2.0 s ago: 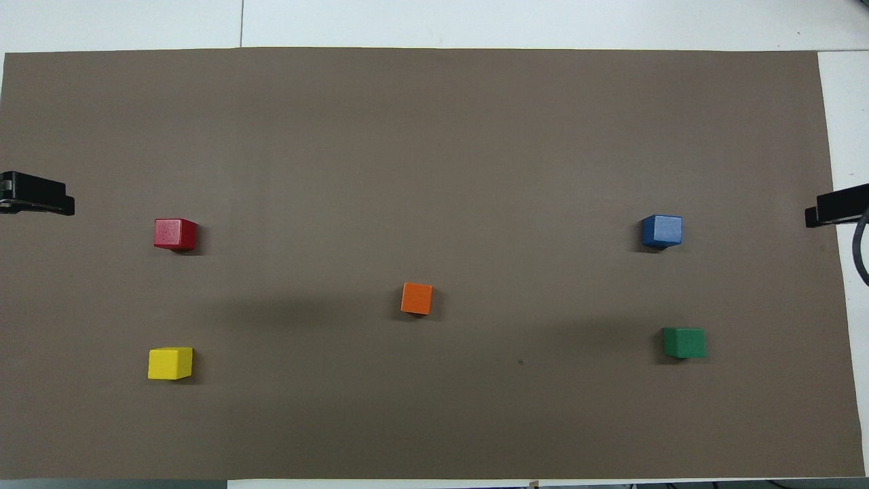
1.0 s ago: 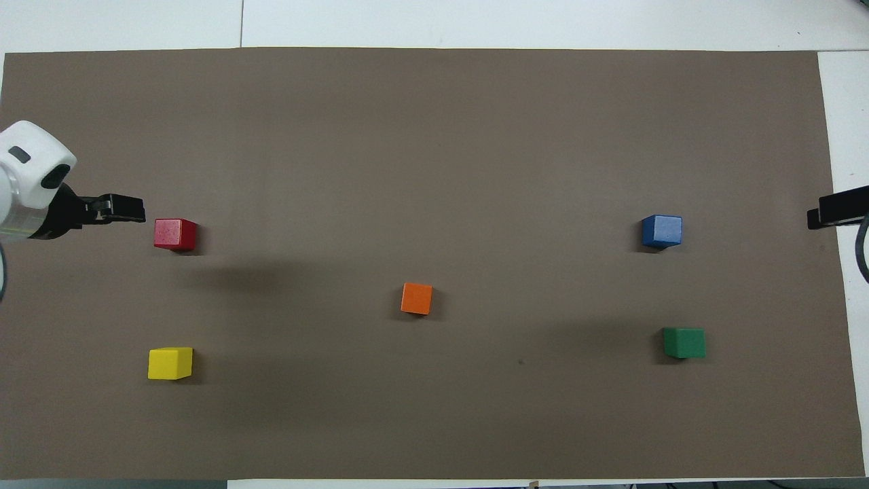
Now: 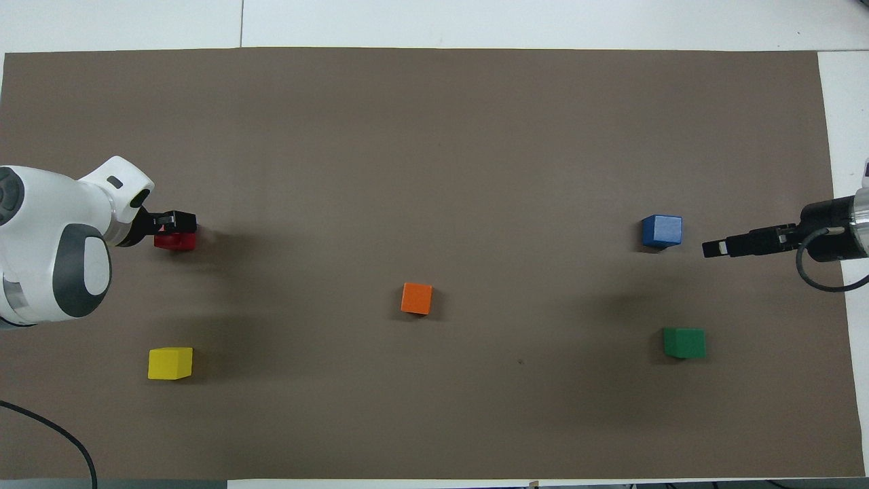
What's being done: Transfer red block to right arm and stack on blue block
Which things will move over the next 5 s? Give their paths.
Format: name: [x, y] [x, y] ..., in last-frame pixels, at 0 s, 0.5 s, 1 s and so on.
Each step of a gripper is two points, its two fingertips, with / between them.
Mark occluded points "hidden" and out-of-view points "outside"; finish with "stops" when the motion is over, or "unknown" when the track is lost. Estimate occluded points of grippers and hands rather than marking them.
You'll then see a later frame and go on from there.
red block: [175, 235] [164, 234] [184, 231] [302, 252] [402, 271] [435, 287] [441, 296] [439, 299] [437, 300] [430, 278] [436, 257]
robot's left gripper: [186, 225]/[138, 231] [180, 226]/[153, 232] [201, 213]/[181, 244] [328, 243]/[322, 288] [406, 242]/[409, 286] [432, 260]/[435, 303] [434, 273]/[438, 315] [434, 275]/[438, 317] [433, 277]/[436, 318] [372, 239]/[378, 313] [187, 182]/[176, 251]
robot's right gripper: [736, 244]/[705, 249] [666, 234]/[647, 234] [588, 236]/[583, 229] [515, 257]/[534, 252] [459, 278]/[494, 275] [435, 299]/[482, 298] [422, 297]/[471, 297] [414, 301]/[457, 303] [413, 302]/[441, 304] [408, 285]/[433, 288] [430, 246]/[438, 246]

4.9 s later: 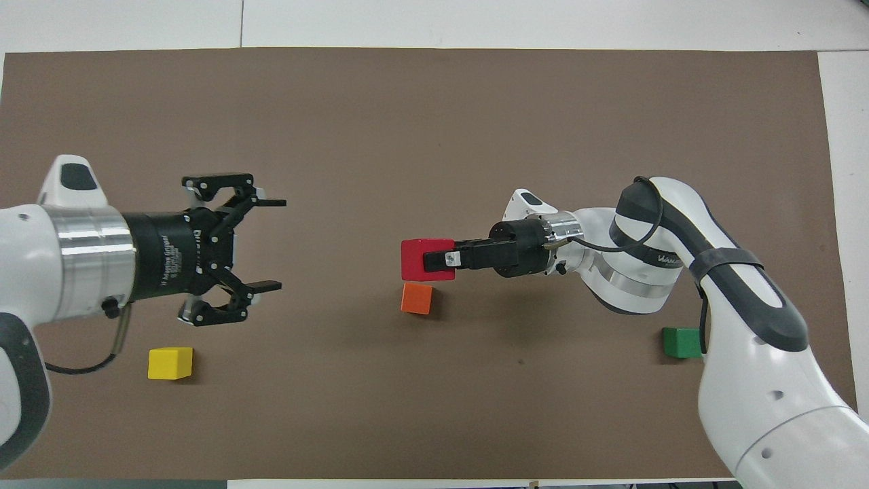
red block: [428, 259] [509, 238] [607, 211] [662, 202] [675, 210] [677, 224] stops
robot's left gripper: [204, 184]/[195, 255] [104, 203]/[49, 250] [34, 229]/outside [46, 256]/outside [50, 248]/outside [50, 231]/outside [52, 228]/outside [57, 225]/outside [73, 210]/outside [71, 211]/outside [64, 214]/outside
robot's right gripper: [423, 248]/[434, 248] [500, 238]/[491, 243] [614, 207]/[591, 216] [689, 192]/[655, 197] [689, 209]/[658, 210] [692, 227]/[662, 228] [689, 227]/[660, 228] [693, 228]/[657, 228] [704, 224]/[653, 225] [748, 182]/[688, 188] [818, 194]/[746, 201]

